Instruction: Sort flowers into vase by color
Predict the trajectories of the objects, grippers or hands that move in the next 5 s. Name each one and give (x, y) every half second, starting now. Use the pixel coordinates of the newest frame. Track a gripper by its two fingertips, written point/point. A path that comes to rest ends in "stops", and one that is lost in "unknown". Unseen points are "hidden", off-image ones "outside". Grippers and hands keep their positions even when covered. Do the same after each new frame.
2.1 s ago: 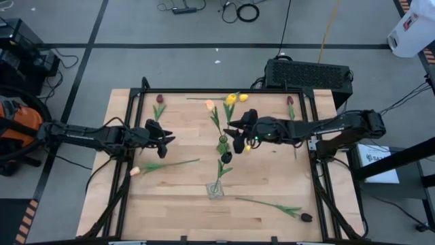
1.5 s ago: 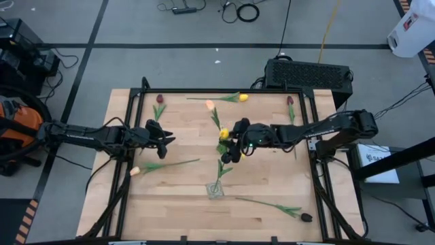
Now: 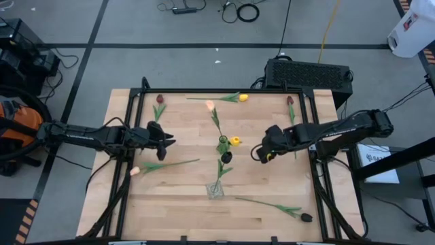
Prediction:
cream tulip: (155, 167) (155, 167) (155, 167) (155, 167) (155, 167) (155, 167) (162, 163) (173, 154) (184, 144) (187, 153) (188, 156)
robot's left gripper: (174, 137)/(176, 141) (179, 139)/(182, 143) (180, 142)/(184, 144) (162, 161)/(163, 166) (160, 163)/(160, 168) (158, 165)/(158, 169) (164, 165)/(164, 165) (163, 143)/(163, 143) (184, 146)/(184, 146) (190, 154)/(186, 155) (190, 152)/(185, 154)
robot's right gripper: (267, 151)/(271, 149) (269, 153)/(270, 151) (270, 151)/(271, 151) (270, 151)/(271, 150) (270, 151)/(270, 150) (270, 151)/(270, 150) (270, 150)/(270, 150) (267, 150)/(267, 149) (266, 147)/(267, 147) (264, 144)/(265, 144) (263, 143)/(264, 143)

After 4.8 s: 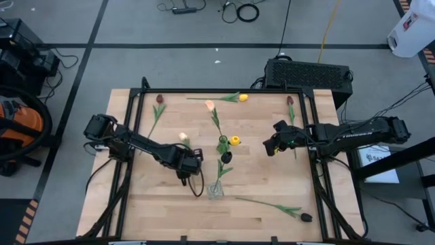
cream tulip: (188, 156) (188, 156) (188, 156) (188, 156) (188, 156) (186, 156) (185, 144) (181, 109) (195, 91) (199, 107) (211, 110)
robot's left gripper: (191, 155)/(186, 155) (182, 148)/(179, 152) (183, 150)/(188, 152) (185, 151)/(192, 152) (183, 155)/(193, 155) (184, 157)/(189, 157) (188, 149)/(188, 149) (180, 111)/(181, 111) (198, 100)/(198, 101) (205, 115)/(205, 115) (213, 118)/(213, 118)
robot's right gripper: (263, 143)/(264, 143) (264, 144)/(265, 144) (266, 150)/(267, 150) (267, 152)/(268, 152) (267, 153)/(268, 152) (267, 152)/(268, 152) (267, 152)/(268, 152) (266, 150)/(266, 149) (263, 143)/(263, 142) stops

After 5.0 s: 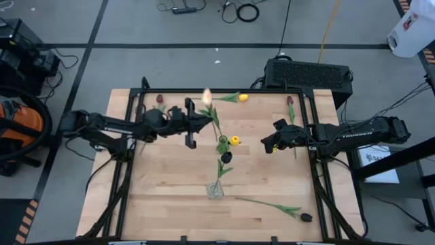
yellow tulip: (230, 143) (230, 143) (230, 143) (230, 143) (230, 143) (223, 143) (219, 143) stops
cream tulip: (211, 110) (214, 112) (218, 114) (216, 114) (221, 120) (223, 124) (224, 126) stops
peach tulip: (215, 117) (215, 117) (215, 117) (215, 117) (215, 117) (208, 117) stops
green glass vase: (222, 146) (222, 146) (222, 146) (222, 146) (222, 146) (215, 146) stops
robot's left gripper: (213, 118)/(213, 118) (216, 118)/(216, 118) (219, 119)/(219, 120) (219, 119)/(219, 120) (222, 125)/(223, 126) (222, 132)/(222, 132) (222, 129)/(223, 133) (221, 124)/(222, 128) (219, 124)/(220, 128) (210, 119)/(211, 123) (192, 141)/(193, 145)
robot's right gripper: (261, 141)/(261, 141) (261, 141)/(261, 141) (261, 141)/(261, 141) (260, 141)/(261, 141) (261, 141)/(261, 141) (261, 141)/(261, 141) (261, 141)/(261, 141) (261, 141)/(261, 141) (261, 141)/(261, 141) (260, 146)/(261, 146) (261, 155)/(262, 155)

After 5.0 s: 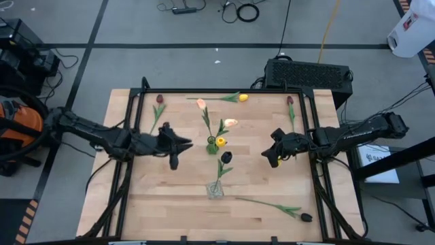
black tulip: (286, 210) (286, 210) (286, 210) (286, 210) (286, 210) (286, 210) (286, 209) (284, 195) (266, 189) stops
robot's left gripper: (192, 141)/(193, 145) (178, 150)/(180, 153) (173, 145)/(174, 148) (172, 155)/(172, 158) (172, 155)/(172, 158) (174, 154)/(174, 157) (175, 154)/(176, 157) stops
robot's right gripper: (261, 155)/(262, 155) (261, 164)/(261, 164) (258, 179)/(258, 179) (250, 201)/(251, 201) (269, 211)/(269, 211) (291, 224)/(291, 224) (299, 218)/(299, 218) (298, 196)/(298, 196) (275, 174)/(275, 174) (273, 172)/(276, 172) (264, 183)/(272, 183)

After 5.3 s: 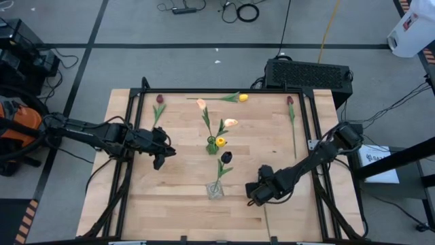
black tulip: (264, 189) (265, 189) (253, 167) (240, 152) (225, 167) (216, 170) (212, 172) (214, 176) (212, 182) (213, 179) (209, 174)
robot's right gripper: (258, 191)/(266, 190) (265, 191)/(266, 191) (253, 169)/(253, 169) (239, 155)/(239, 155) (221, 167)/(221, 167) (213, 168)/(214, 168) (207, 170)/(207, 170) (213, 176)/(213, 176) (210, 183)/(210, 183) (211, 179)/(212, 178) (209, 181)/(213, 177)

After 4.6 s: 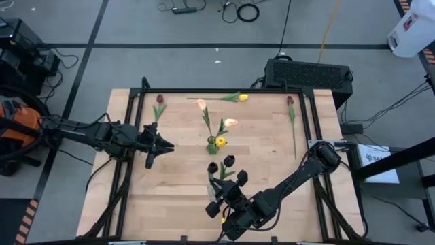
black tulip: (213, 178) (208, 174) (196, 180) (197, 176) stops
robot's left gripper: (174, 146)/(174, 150) (174, 146)/(174, 150) (174, 146)/(174, 150) (174, 146)/(174, 150) (176, 139)/(178, 143) (170, 124)/(176, 128) (161, 103)/(169, 104) (156, 108)/(163, 109) (153, 112)/(161, 113) (157, 113)/(165, 113) (160, 113)/(165, 114)
robot's right gripper: (210, 179)/(212, 178) (210, 181)/(214, 177) (216, 181)/(220, 176) (246, 185)/(246, 184) (263, 194)/(263, 193) (269, 185)/(269, 185) (267, 171)/(267, 171) (266, 167)/(266, 167) (265, 167)/(265, 167) (263, 167)/(263, 167) (262, 167)/(262, 167)

